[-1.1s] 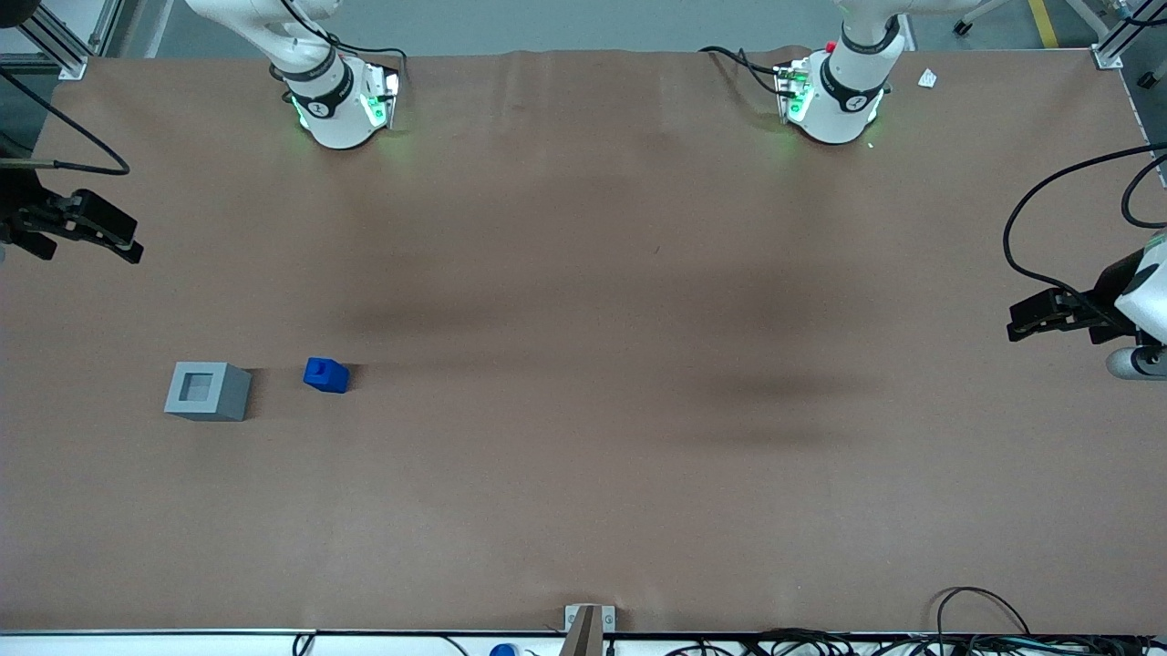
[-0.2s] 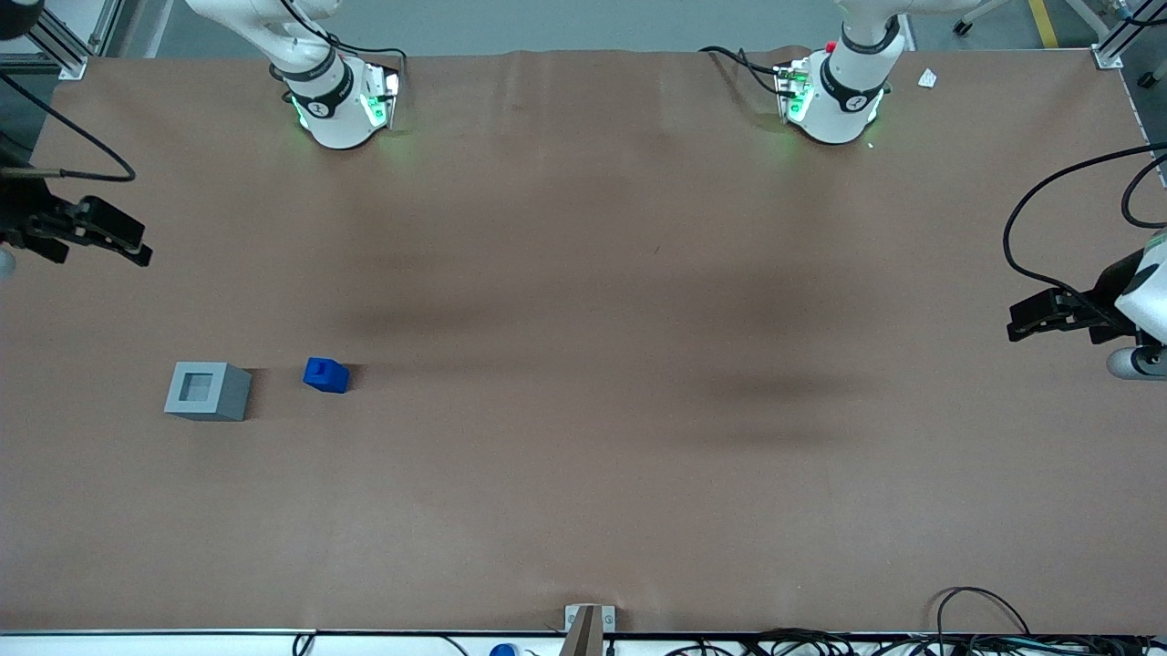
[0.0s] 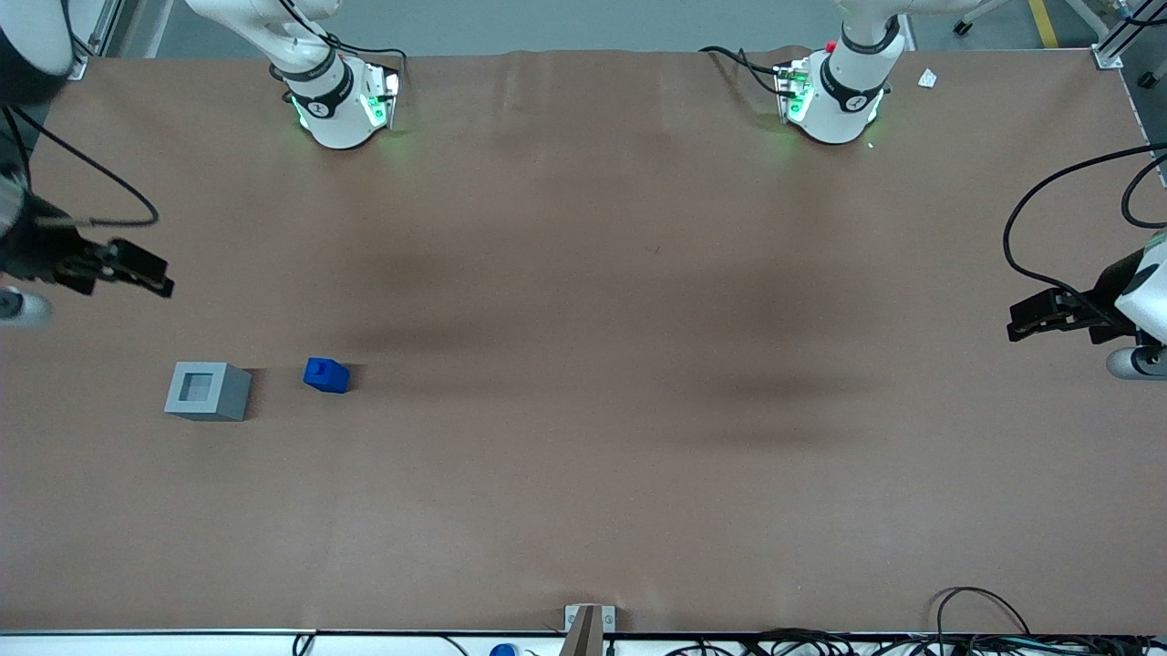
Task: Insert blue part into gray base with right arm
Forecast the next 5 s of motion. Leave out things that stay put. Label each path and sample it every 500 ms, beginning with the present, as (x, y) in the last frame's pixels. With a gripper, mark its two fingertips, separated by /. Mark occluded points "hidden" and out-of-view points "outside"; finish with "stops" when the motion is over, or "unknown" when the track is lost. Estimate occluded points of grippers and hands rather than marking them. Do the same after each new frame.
blue part: (326, 375) (326, 375) (326, 375) (326, 375) (326, 375) (326, 375) (302, 377) (251, 381) (201, 385) (182, 384) (181, 380)
gripper: (98, 290)/(169, 292) (183, 371)/(242, 373) (250, 393)/(301, 394) (274, 379)/(322, 380) (289, 372)/(335, 373) (298, 371)/(341, 373) (325, 367)/(349, 371) (211, 355)/(241, 358) (160, 378)/(189, 379) (167, 378)/(195, 378) (172, 374)/(198, 374)

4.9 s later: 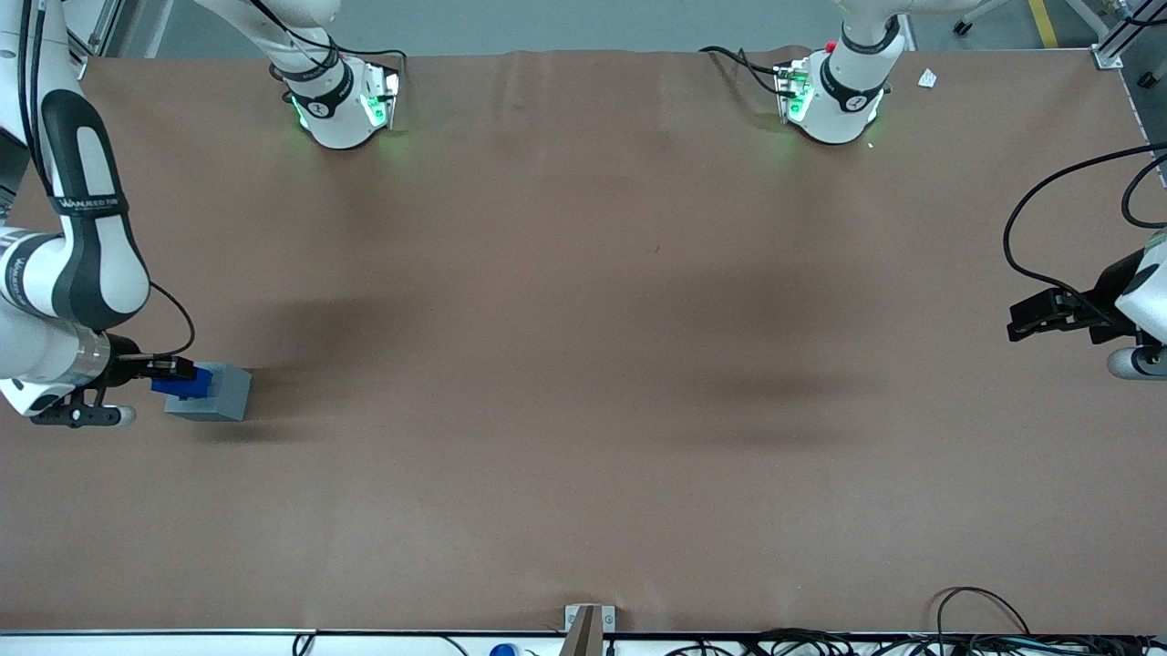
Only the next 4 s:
gripper: (168, 375)/(195, 375) (173, 373)/(199, 373) (167, 373)/(193, 373) (169, 383)/(195, 382) (170, 386)/(200, 386) (153, 387)/(198, 389) (95, 353)/(147, 354) (48, 306)/(109, 307) (27, 241)/(96, 244)

